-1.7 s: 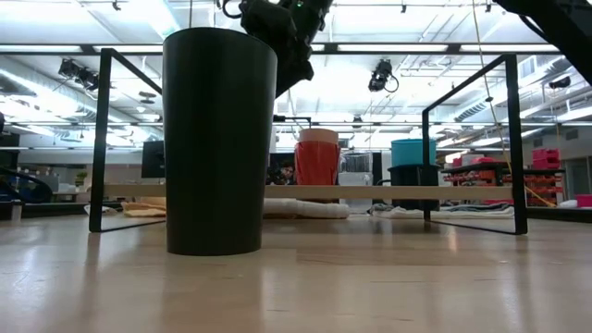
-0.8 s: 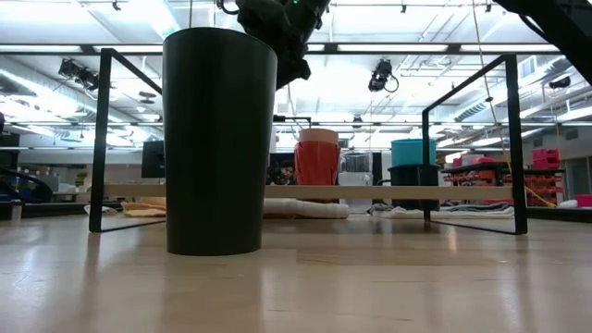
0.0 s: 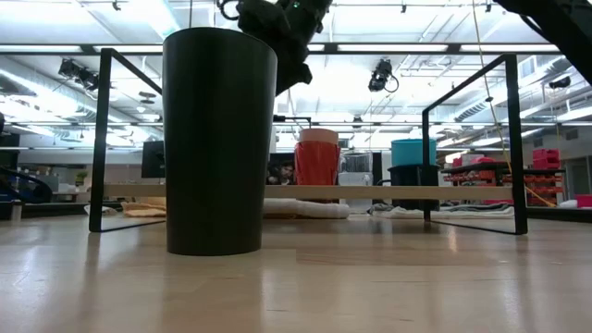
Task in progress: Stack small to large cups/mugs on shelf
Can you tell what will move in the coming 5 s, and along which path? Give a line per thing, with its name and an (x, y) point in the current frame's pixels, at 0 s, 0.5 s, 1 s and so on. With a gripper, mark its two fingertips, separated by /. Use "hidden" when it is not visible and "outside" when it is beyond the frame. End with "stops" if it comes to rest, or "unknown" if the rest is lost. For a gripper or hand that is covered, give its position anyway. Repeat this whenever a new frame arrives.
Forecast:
robot's right gripper: (251, 94)/(261, 104) (289, 91)/(299, 101) (310, 17)/(319, 34) outside outside outside/(251, 0) (233, 2)/(251, 35) outside/(270, 33) (256, 20)/(274, 51) (258, 47)/(278, 77) (256, 70)/(279, 98)

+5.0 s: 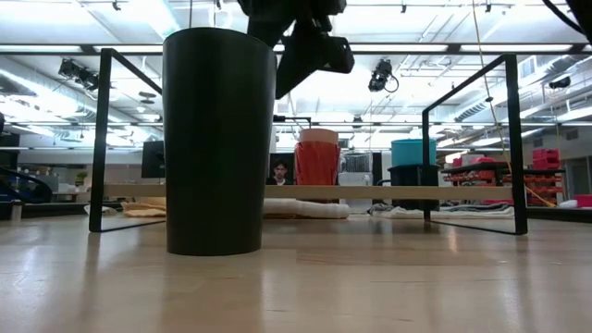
tall black tumbler: (218, 141) (218, 141) (218, 141) (228, 125) (253, 86) (277, 47) (285, 72) (288, 114) (292, 133) stops
robot's right gripper: (256, 70)/(279, 98) (243, 68)/(268, 98) (243, 69)/(268, 99) (235, 72)/(258, 101) (250, 99)/(252, 102) (295, 29)/(295, 29) (315, 75)/(315, 75) (315, 111)/(315, 111) (312, 119)/(312, 119) (312, 119)/(312, 119) (307, 118)/(311, 119)

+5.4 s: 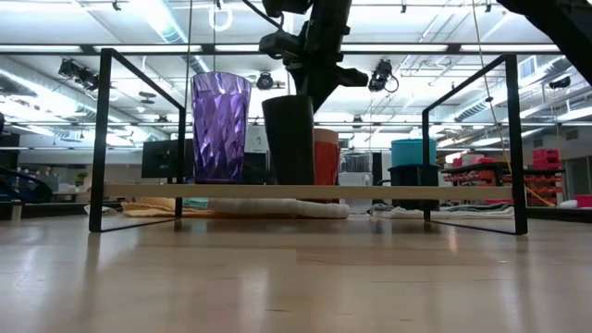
robot's right gripper: (302, 116)/(308, 119) (299, 116)/(307, 118) (298, 115)/(306, 118) (295, 114)/(307, 118) (288, 111)/(304, 118) (290, 98)/(306, 105) (304, 85)/(317, 92) (329, 91)/(335, 96) (321, 73)/(322, 79) (351, 3)/(348, 14) outside

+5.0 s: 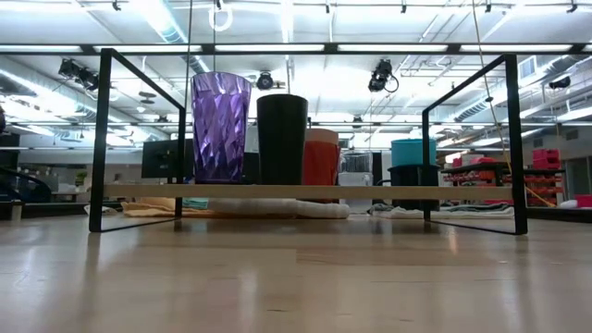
robot's right gripper: outside (403, 65)/(411, 67) (421, 109)/(431, 110) (406, 122)/(417, 124) (402, 130)/(413, 132) (402, 138)/(414, 140) (407, 139)/(419, 140) (406, 139)/(418, 140) (415, 139)/(425, 140) (432, 158)/(440, 158) (432, 156)/(433, 156)

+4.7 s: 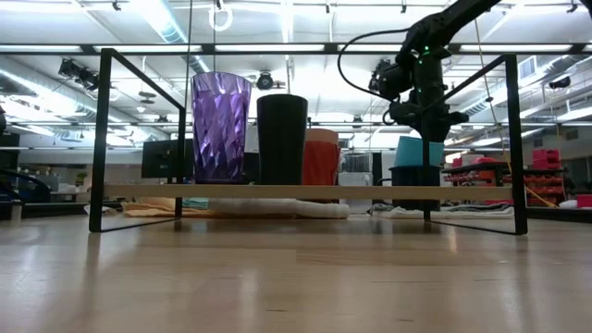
teal plastic cup: (417, 162) (410, 146) (394, 93) (369, 57) (363, 87) (361, 118) (356, 132) (353, 149) (352, 153) (349, 154) (345, 154)
robot's right gripper: (432, 158)/(433, 158) (426, 146)/(426, 147) (405, 95)/(405, 96) (391, 57)/(391, 58) (393, 96)/(393, 96) (389, 118)/(389, 118) (379, 131)/(379, 131) (378, 147)/(378, 147) (371, 146)/(376, 147) (366, 145)/(373, 147) (356, 138)/(364, 140)

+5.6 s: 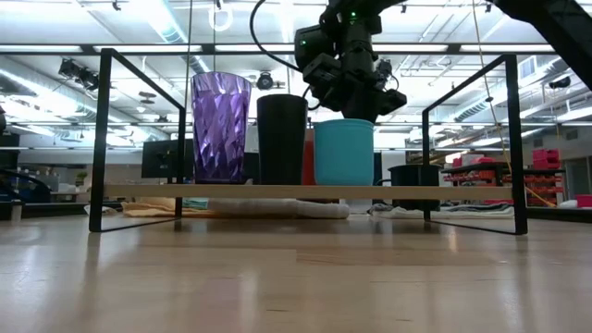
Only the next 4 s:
robot's right gripper: (354, 133)/(365, 137) (352, 124)/(366, 129) (345, 105)/(356, 108) (360, 117)/(370, 119) (365, 139)/(375, 141) (362, 149)/(372, 151) (357, 148)/(366, 150) (361, 154)/(370, 156) (361, 160)/(368, 161)

